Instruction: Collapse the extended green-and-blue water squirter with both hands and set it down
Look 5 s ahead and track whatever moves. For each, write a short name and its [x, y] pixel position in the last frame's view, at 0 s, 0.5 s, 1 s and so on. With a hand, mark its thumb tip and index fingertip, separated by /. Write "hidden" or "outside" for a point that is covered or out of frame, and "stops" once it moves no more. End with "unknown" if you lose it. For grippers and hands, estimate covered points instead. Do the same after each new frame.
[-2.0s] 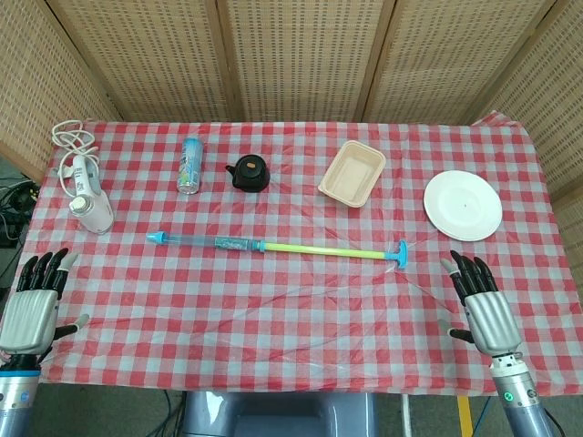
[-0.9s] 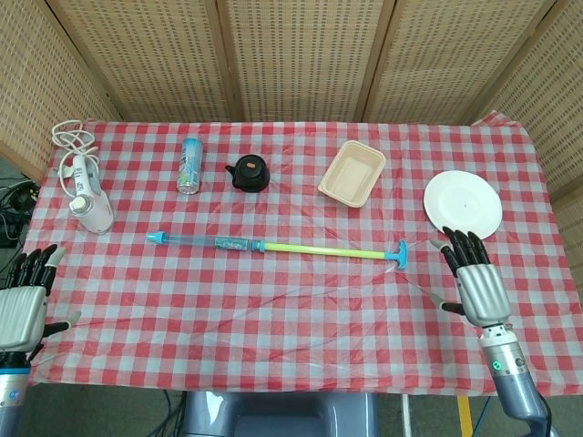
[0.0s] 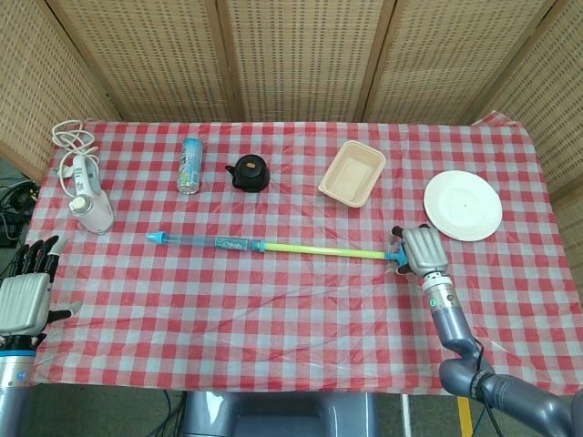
green-and-blue water squirter: [276, 247] [276, 247] [276, 247] [277, 247] [278, 247] [277, 249] [276, 257] [274, 263] [268, 257] [262, 244] [258, 238]
left robot hand: [81, 303]/[67, 238] [81, 302]/[67, 238] [80, 301]/[66, 237] [80, 300]/[66, 236] [82, 301]/[67, 237] [82, 301]/[67, 237] [81, 302]/[67, 237] [81, 302]/[67, 238] [82, 300]/[67, 235] [85, 285]/[69, 227] [94, 259]/[79, 230]
right robot hand: [392, 266]/[391, 243] [382, 261]/[382, 244] [380, 263]/[380, 249] [380, 261]/[381, 249] [380, 261]/[380, 249] [380, 261]/[380, 250] [381, 263]/[381, 252] [379, 264]/[380, 253] [374, 264]/[376, 250] [373, 256]/[375, 242] [373, 250]/[375, 237]

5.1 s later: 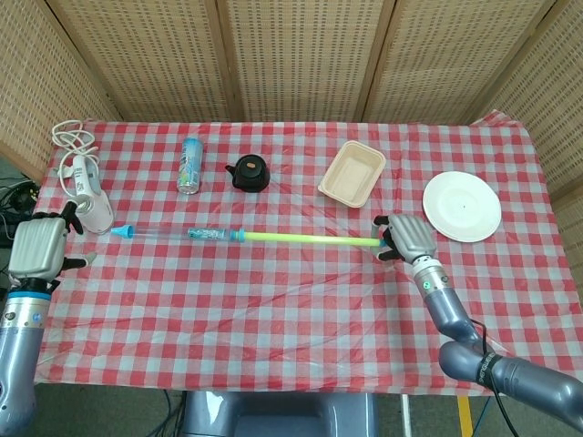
green-and-blue water squirter: [258, 237] [255, 238] [256, 238] [257, 240] [258, 244] [261, 247] [269, 249] [272, 251] [273, 254] [275, 256] [277, 260]
left robot hand: [96, 254]/[81, 231] [118, 252]/[121, 212] [134, 250]/[136, 220] [143, 251]/[145, 227] [149, 252]/[151, 230] [168, 254]/[170, 237] [189, 253]/[193, 237] [201, 255]/[205, 237] [207, 254]/[211, 238] [211, 255]/[215, 240] [206, 265]/[214, 234]
right robot hand: [373, 249]/[374, 236] [369, 249]/[373, 236] [371, 250]/[374, 237] [370, 252]/[371, 239] [367, 256]/[366, 242] [358, 258]/[356, 244] [350, 261]/[348, 248] [343, 265]/[341, 252] [340, 268]/[336, 255] [337, 271]/[334, 257] [345, 278]/[336, 250]

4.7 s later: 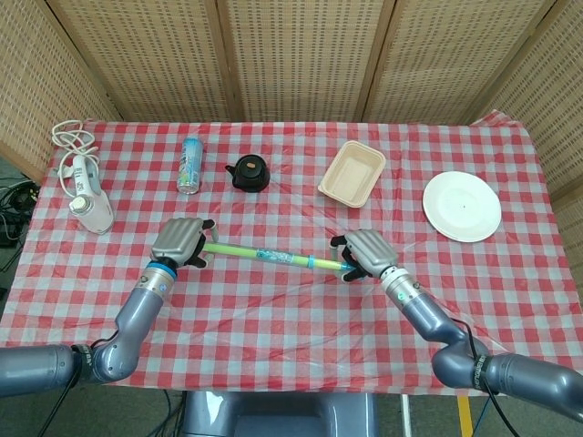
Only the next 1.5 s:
left robot hand: [212, 256]/[216, 240] [202, 271]/[212, 229] [172, 280]/[177, 228] [148, 287]/[149, 227]
right robot hand: [336, 272]/[333, 259] [352, 282]/[337, 245] [381, 289]/[371, 238] [404, 294]/[399, 233]

